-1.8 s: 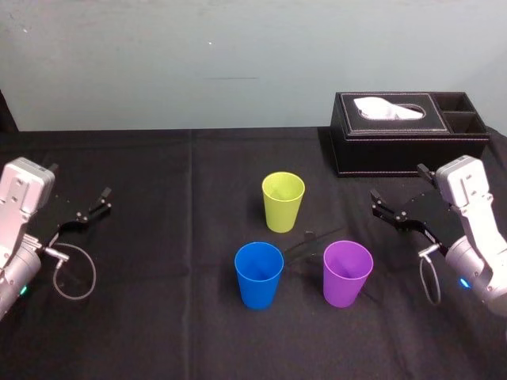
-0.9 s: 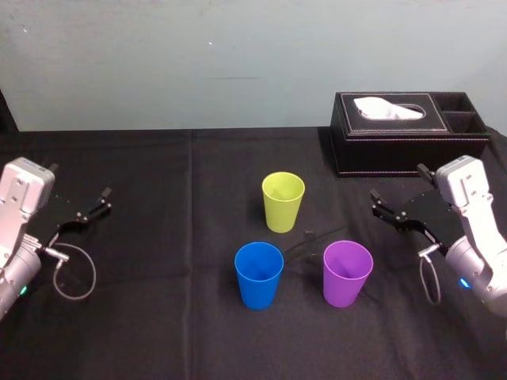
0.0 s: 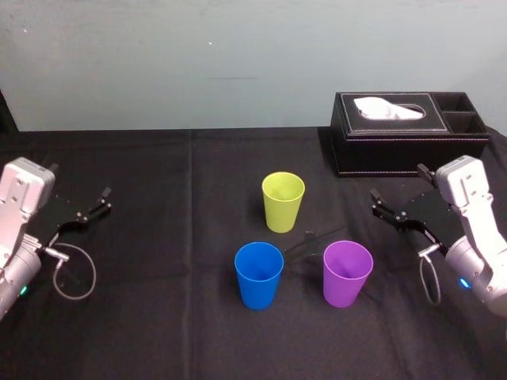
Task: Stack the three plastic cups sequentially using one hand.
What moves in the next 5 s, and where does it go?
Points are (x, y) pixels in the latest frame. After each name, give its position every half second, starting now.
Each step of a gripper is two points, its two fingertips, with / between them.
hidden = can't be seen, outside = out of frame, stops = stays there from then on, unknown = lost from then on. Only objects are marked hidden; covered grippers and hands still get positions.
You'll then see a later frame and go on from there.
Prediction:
robot's right gripper: (371, 188)/(415, 166) (375, 188)/(419, 166) (392, 197)/(436, 172) (394, 234)/(437, 203) (381, 268)/(421, 234) (363, 292)/(401, 257) (354, 296)/(390, 262) (342, 293)/(378, 260) (334, 286)/(369, 254) (326, 281)/(361, 250) (317, 281)/(352, 250)

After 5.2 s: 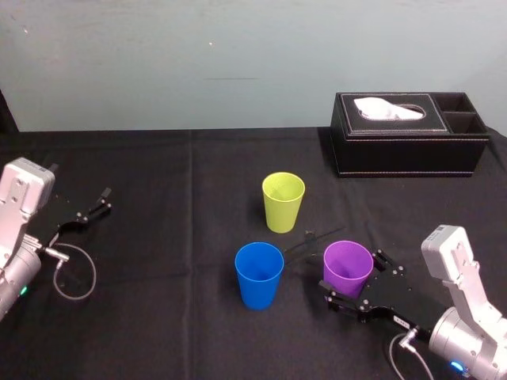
purple plastic cup: (347, 273) (345, 273) (345, 272) (347, 273) (351, 249) (331, 203) (309, 178) (300, 170) (296, 163) (292, 163) (290, 163)
robot's right gripper: (318, 281)/(352, 250) (322, 276)/(348, 253) (322, 275)/(348, 253) (324, 276)/(349, 254) (326, 252)/(352, 228) (305, 202)/(332, 179) (283, 176)/(310, 153) (278, 170)/(304, 149) (273, 165)/(300, 144) (269, 161)/(296, 140) (267, 164)/(293, 144)

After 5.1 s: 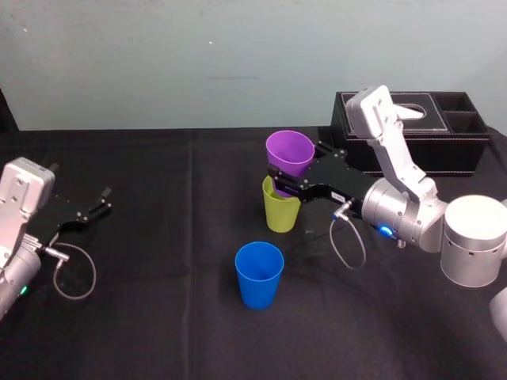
purple plastic cup: (289, 163) (287, 166) (286, 169) (285, 170) (283, 196) stops
robot's right gripper: (268, 164)/(294, 144) (265, 167)/(291, 148) (265, 171)/(290, 152) (264, 172)/(290, 151) (261, 175)/(295, 149) (263, 179)/(297, 151) (278, 207)/(311, 176) (283, 247)/(315, 213) (271, 288)/(301, 251) (264, 298)/(293, 260) (255, 296)/(284, 258)

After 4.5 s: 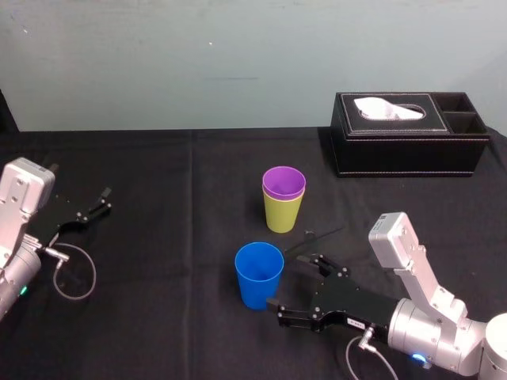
blue plastic cup: (259, 275) (259, 275) (259, 275) (259, 275) (259, 275) (260, 272) (264, 262) (270, 244) (285, 199) (292, 169) (292, 158)
robot's right gripper: (264, 298)/(293, 260) (255, 296)/(284, 258) (248, 293)/(277, 256) (237, 288)/(267, 252) (236, 286)/(264, 252) (239, 281)/(261, 255) (239, 281)/(261, 255) (249, 255)/(272, 228) (263, 202)/(289, 176) (270, 173)/(296, 149) (270, 160)/(296, 139)

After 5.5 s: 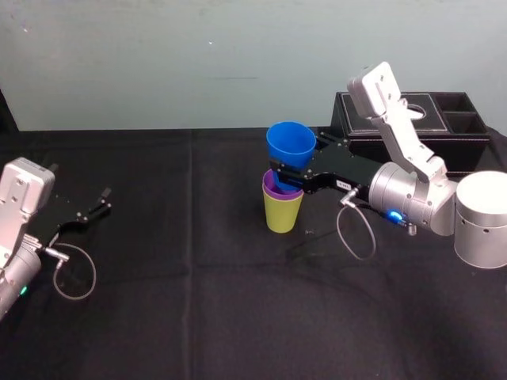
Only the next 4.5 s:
blue plastic cup: (290, 155) (291, 157) (289, 158) (286, 162) (286, 163) (285, 174) (284, 190) stops
robot's right gripper: (270, 158)/(295, 137) (270, 159)/(296, 139) (269, 160)/(294, 140) (266, 165)/(291, 146) (266, 165)/(291, 146) (263, 169)/(296, 144) (262, 170)/(297, 143) (280, 167)/(316, 141) (323, 172)/(361, 148) (346, 193)/(383, 171)

